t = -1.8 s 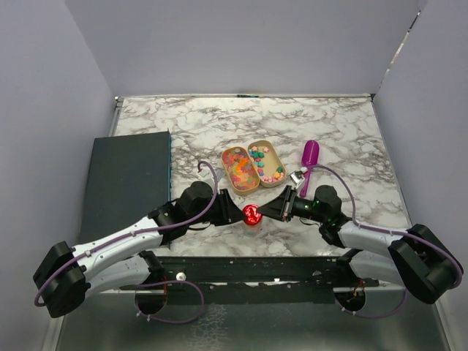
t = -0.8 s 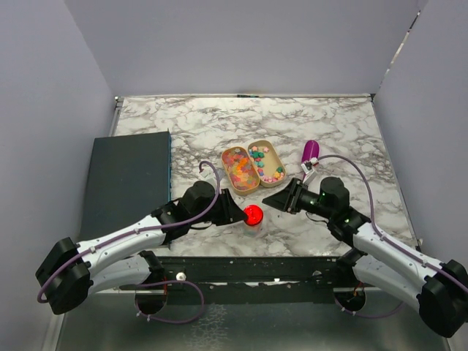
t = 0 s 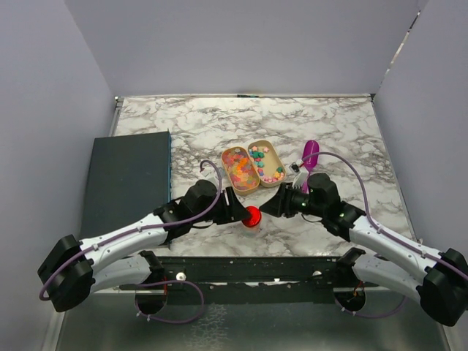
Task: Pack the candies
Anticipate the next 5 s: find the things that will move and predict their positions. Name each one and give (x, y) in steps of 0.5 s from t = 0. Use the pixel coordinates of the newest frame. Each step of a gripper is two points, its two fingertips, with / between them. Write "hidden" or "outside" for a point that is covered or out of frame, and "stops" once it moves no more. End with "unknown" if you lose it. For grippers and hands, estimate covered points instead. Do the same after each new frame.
robot's left gripper: (241, 216)/(250, 214) (242, 215)/(252, 213) (242, 215)/(252, 213) (242, 215)/(253, 213) (239, 210)/(251, 209) (249, 204)/(249, 204) (252, 216)/(252, 216) (242, 210)/(255, 214) (239, 235)/(257, 252) (228, 232)/(249, 247) (233, 224)/(254, 238)
robot's right gripper: (260, 208)/(265, 208) (260, 208)/(266, 207) (258, 211)/(264, 209) (260, 212)/(265, 211) (264, 204)/(271, 203) (255, 207)/(256, 206) (255, 215)/(255, 215) (261, 210)/(268, 207) (269, 203)/(284, 197) (269, 207)/(285, 200) (268, 206)/(283, 200)

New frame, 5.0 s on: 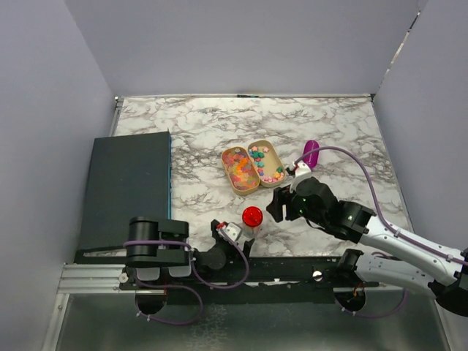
clear jar with red lid: (252, 219) (252, 219) (253, 218) (254, 214) (255, 212) stops
robot's left gripper: (233, 224)/(254, 238) (241, 219)/(261, 234) (251, 215)/(264, 227) (254, 214)/(265, 226) stops
robot's right gripper: (268, 206)/(284, 200) (263, 205)/(278, 199) (258, 205)/(267, 200) (258, 207)/(262, 204) (263, 206)/(264, 206) (261, 229)/(261, 229) (267, 204)/(275, 201) (260, 197)/(266, 194) (258, 199)/(260, 198) (264, 205)/(265, 204) (270, 222)/(274, 220)

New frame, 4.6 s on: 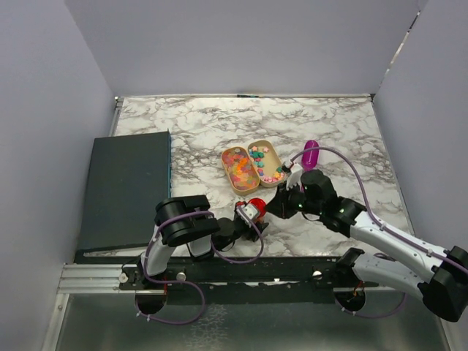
robot's left gripper: (255, 212)/(266, 224) (256, 211)/(268, 223) (256, 211)/(268, 223) (256, 211)/(268, 223) (257, 211)/(268, 223) (257, 211)/(269, 222) (257, 211)/(269, 222) (257, 211)/(269, 223) (258, 210)/(269, 222) (263, 208)/(274, 220) (263, 206)/(276, 220)
robot's right gripper: (265, 209)/(266, 208) (270, 215)/(277, 212) (259, 195)/(267, 192) (256, 200)/(260, 198) (263, 203)/(264, 202) (270, 227)/(271, 226) (263, 200)/(271, 196) (256, 196)/(261, 193) (261, 200)/(262, 199) (275, 216)/(276, 215) (279, 209)/(285, 207)

